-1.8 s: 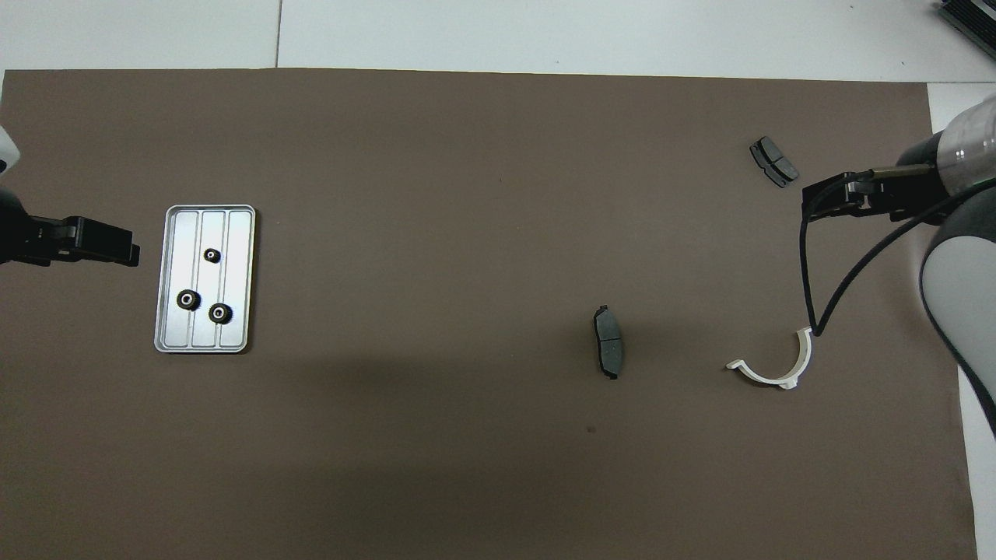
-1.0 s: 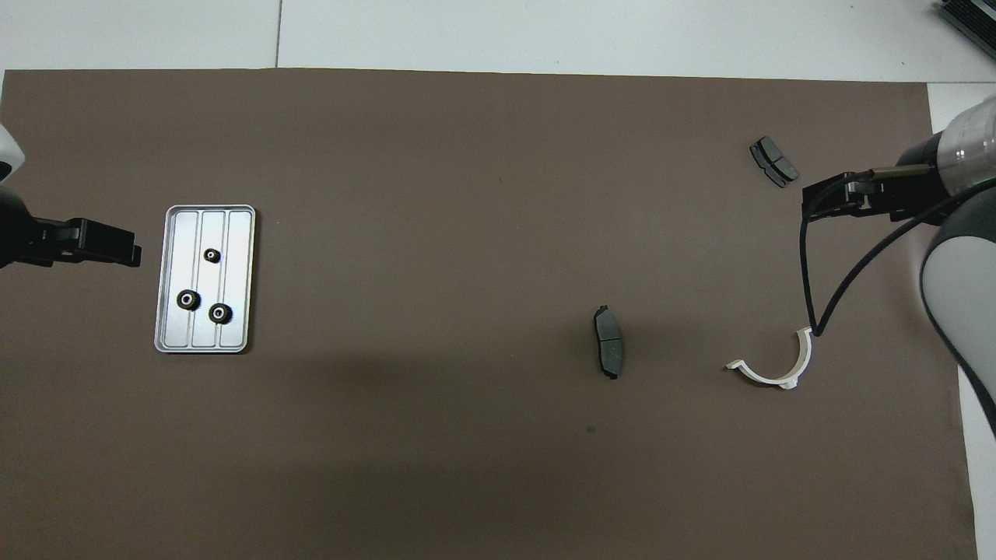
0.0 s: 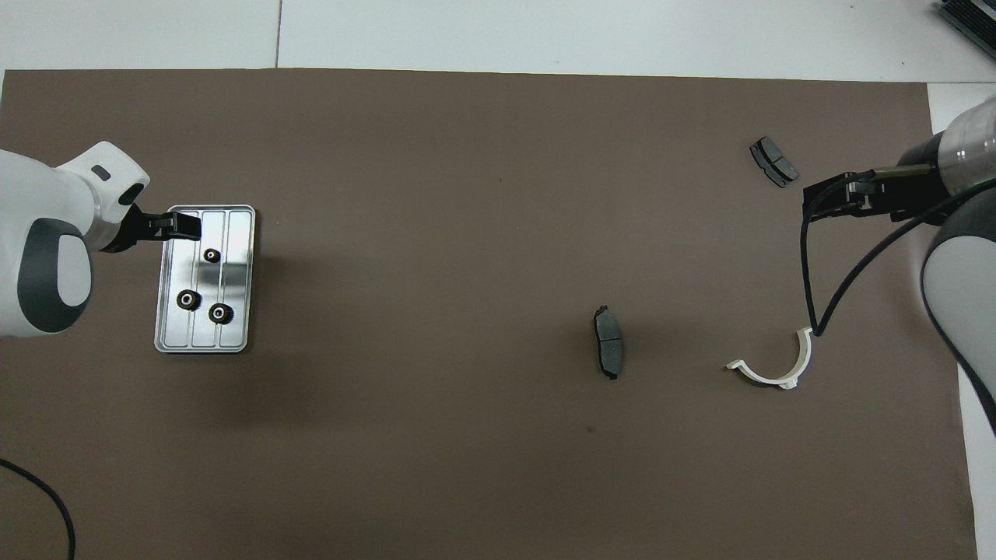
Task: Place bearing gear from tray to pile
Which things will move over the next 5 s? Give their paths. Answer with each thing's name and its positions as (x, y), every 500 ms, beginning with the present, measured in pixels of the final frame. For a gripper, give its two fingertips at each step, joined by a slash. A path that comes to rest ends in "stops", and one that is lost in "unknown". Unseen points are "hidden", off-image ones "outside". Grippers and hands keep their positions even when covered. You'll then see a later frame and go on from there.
small black bearing gear: (212, 255) (212, 255) (212, 255) (212, 252) (237, 235) hidden hidden hidden (473, 263) (473, 263) hidden
robot's left gripper: (191, 231)/(131, 235) (213, 245)/(172, 250) (223, 245)/(189, 249) (218, 247)/(205, 249) (210, 229)/(196, 232) (364, 225)/(351, 231) (472, 252)/(461, 260) (478, 245)/(461, 258) (353, 187)/(309, 230) (216, 224)/(169, 265) (191, 268)/(161, 300)
robot's right gripper: (892, 211)/(810, 212) (892, 211)/(810, 212) (892, 211)/(810, 212) (893, 211)/(810, 212) (893, 211)/(811, 212) (894, 211)/(812, 212) (894, 211)/(812, 212) (879, 217)/(797, 218) (751, 236)/(679, 233) (604, 251)/(544, 248) (522, 255)/(474, 255)

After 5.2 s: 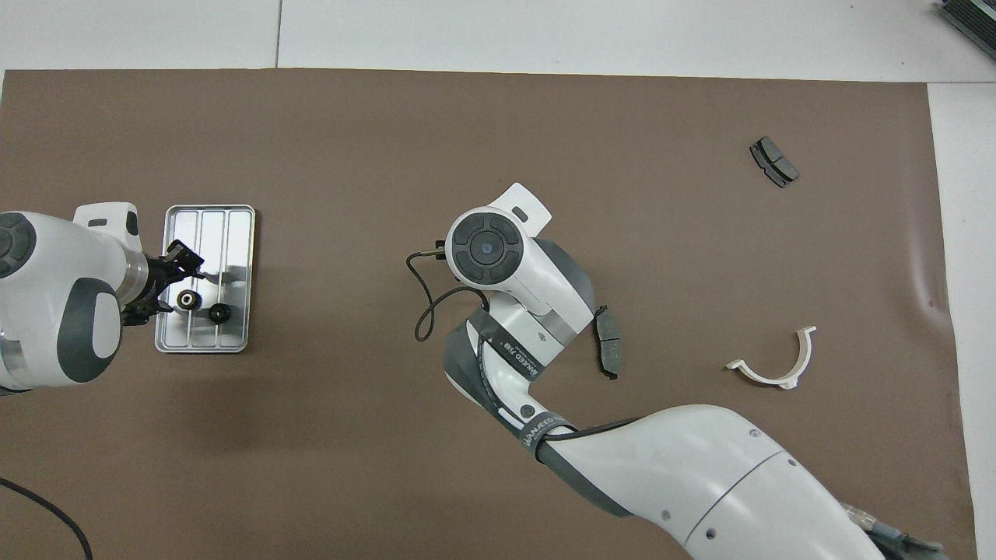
black bearing gear: (188, 299) (191, 294) (177, 281) (148, 241) (147, 211) (214, 196) (416, 228) (495, 252) (500, 246) stops
robot's left gripper: (195, 272)/(166, 303) (194, 279)/(177, 298) (178, 267)/(163, 283) (142, 226)/(122, 242) (151, 192)/(130, 210) (226, 182)/(204, 199) (419, 211)/(401, 226) (500, 237)/(485, 251) (501, 231)/(489, 249) (488, 219)/(458, 264) (320, 201)/(283, 252)
robot's right gripper: (509, 248)/(463, 248) (492, 246)/(453, 247) (490, 256)/(456, 258) (485, 258)/(464, 259) (482, 258)/(468, 259) (518, 232)/(504, 232) (649, 183)/(636, 183) (736, 178)/(722, 177) (775, 187)/(737, 182) (740, 173)/(685, 166) (599, 188)/(544, 185)

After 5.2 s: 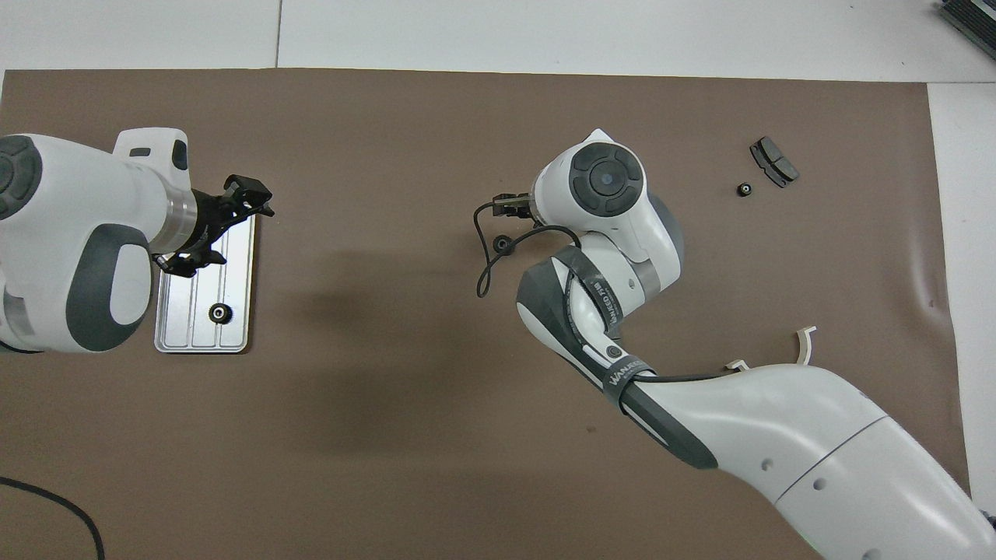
black bearing gear: (501, 244) hidden hidden hidden hidden hidden hidden hidden hidden hidden (741, 257)
black bearing gear: (219, 313) (219, 313) (219, 313) (219, 312) (219, 310) (193, 262) (376, 232) (482, 242) (492, 247) stops
robot's left gripper: (261, 209)/(218, 253) (232, 267)/(183, 294) (238, 295)/(188, 316) (229, 305)/(201, 317) (223, 301)/(205, 309) (203, 251)/(181, 261) (396, 215)/(381, 231) (495, 229)/(483, 245) (502, 225)/(485, 252) (433, 196)/(400, 243) (299, 225)/(241, 248)
robot's right gripper: (564, 209)/(510, 210) (534, 240)/(486, 243) (526, 243)/(494, 246) (520, 242)/(501, 244) (593, 211)/(573, 212) (713, 199)/(691, 200) (766, 242)/(744, 242) (773, 251)/(734, 249) (754, 228)/(695, 228) (668, 205)/(610, 209) (563, 218)/(507, 227)

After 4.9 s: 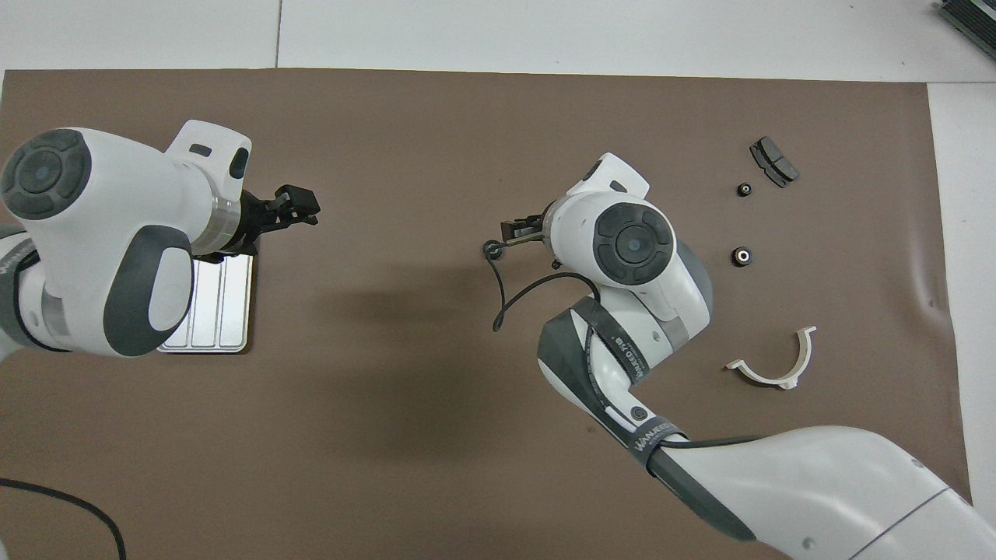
black bearing gear: (492, 249) (492, 249) hidden hidden hidden hidden hidden hidden (711, 182) stops
robot's left gripper: (307, 216)/(252, 245) (233, 255)/(164, 252) (176, 271)/(97, 273) (138, 275)/(54, 274) (136, 276)/(51, 275) (125, 272)/(38, 272) stops
robot's right gripper: (575, 216)/(519, 225) (522, 220)/(472, 228) (511, 226)/(466, 233) (514, 235)/(479, 238) (506, 237)/(490, 238) (529, 217)/(513, 217) (645, 175)/(630, 175) (696, 170)/(681, 169) (742, 168)/(707, 166) (811, 163)/(745, 156) (841, 184)/(762, 176)

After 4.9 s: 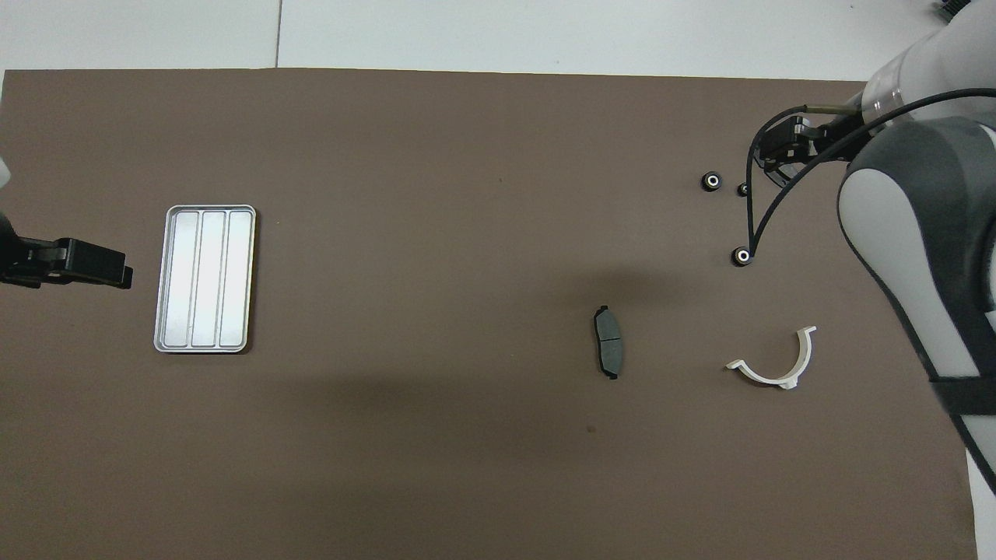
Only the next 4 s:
robot's right gripper: (847, 173)/(770, 164) (786, 213)/(705, 209) (790, 224)/(711, 219) (795, 255)/(718, 249) (821, 257)/(744, 245) (820, 260)/(744, 249) (825, 259)/(748, 247) (872, 247)/(794, 241) (887, 242)/(809, 238)

